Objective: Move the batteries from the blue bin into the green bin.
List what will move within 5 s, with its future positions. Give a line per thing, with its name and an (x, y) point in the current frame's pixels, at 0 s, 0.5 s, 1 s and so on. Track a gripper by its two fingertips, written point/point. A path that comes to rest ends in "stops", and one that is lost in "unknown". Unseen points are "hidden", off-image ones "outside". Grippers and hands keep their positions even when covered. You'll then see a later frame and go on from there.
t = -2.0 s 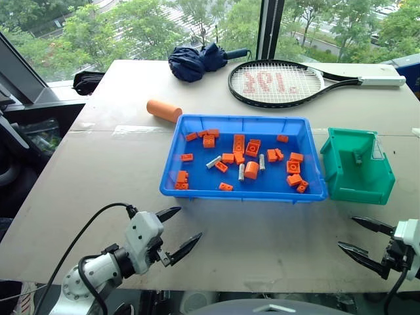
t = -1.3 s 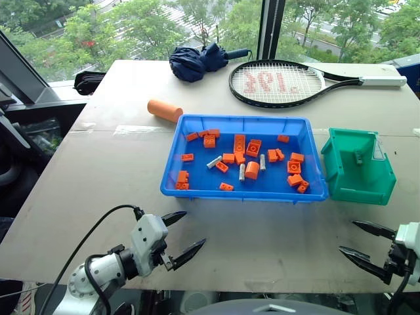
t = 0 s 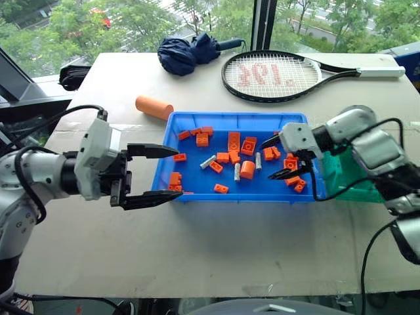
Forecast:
gray battery: (258, 161) (251, 159) (253, 159) (254, 161) (256, 159) (269, 150) (331, 143) (349, 162) (348, 159) hidden hidden
gray battery: (237, 172) (230, 170) (232, 170) (231, 170) (230, 169) (231, 169) (232, 169) (231, 169) (228, 169) stops
rounded orange block: (247, 169) (241, 167) (241, 167) (241, 167) (240, 166) (239, 165) (240, 165) (240, 165) (237, 165) stops
left gripper: (179, 152)/(184, 193) (163, 155)/(174, 194) (162, 153)/(173, 192) (167, 150)/(178, 188) (173, 147)/(183, 185) (188, 139)/(196, 178) (221, 125)/(226, 165) (224, 123)/(229, 162) (185, 132)/(193, 166) (162, 142)/(174, 175) (162, 143)/(174, 177)
right gripper: (261, 146)/(268, 177) (246, 150)/(257, 174) (250, 150)/(261, 173) (250, 152)/(259, 172) (255, 154)/(259, 163) (271, 145)/(273, 153) (333, 141)/(331, 150) (356, 132)/(336, 152) (274, 121)/(259, 150) (218, 152)/(209, 182) (226, 153)/(218, 178)

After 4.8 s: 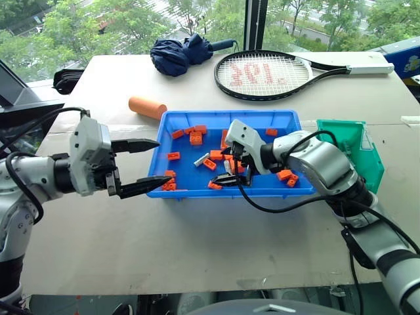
gray battery: (228, 169) (227, 169) (229, 169) (228, 169) (226, 169) (229, 166) (235, 162) (289, 145) (336, 137) hidden hidden
rounded orange block: (237, 165) (236, 164) (255, 140) hidden (263, 137) (264, 137) (265, 137) (266, 137) (266, 137) (269, 138) (270, 138)
left gripper: (160, 144)/(173, 177) (165, 142)/(176, 176) (168, 141)/(178, 175) (169, 139)/(178, 173) (166, 141)/(175, 175) (164, 142)/(174, 176) (164, 142)/(173, 176) (183, 139)/(187, 177) (195, 136)/(198, 174) (181, 135)/(188, 167) (177, 138)/(186, 164)
right gripper: (220, 152)/(211, 181) (234, 154)/(230, 173) (253, 130)/(247, 145) (240, 130)/(231, 152) (229, 146)/(218, 172) (233, 154)/(225, 173) (238, 157)/(234, 168) (292, 144)/(288, 151) (329, 136)/(321, 147) (304, 132)/(292, 152) (285, 133)/(269, 161)

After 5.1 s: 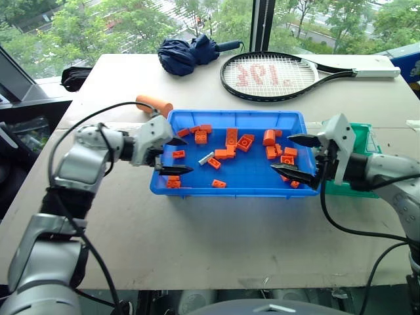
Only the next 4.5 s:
gray battery: (207, 158) (207, 156) (210, 142) (253, 150) (254, 161) (252, 163) (253, 161) (276, 133) (346, 140) (352, 151)
left gripper: (188, 143)/(194, 169) (197, 149)/(201, 162) (205, 138)/(208, 145) (247, 146)/(250, 153) (251, 147)/(253, 169) (210, 147)/(213, 177) (175, 149)/(179, 185) (200, 134)/(201, 176) (223, 120)/(225, 157) (219, 119)/(224, 152)
right gripper: (287, 138)/(270, 165) (290, 145)/(272, 172) (296, 147)/(276, 176) (313, 152)/(291, 180) (307, 148)/(287, 176) (276, 150)/(264, 176) (253, 157)/(250, 172) (279, 131)/(275, 140) (350, 138)/(343, 146) (381, 129)/(353, 150)

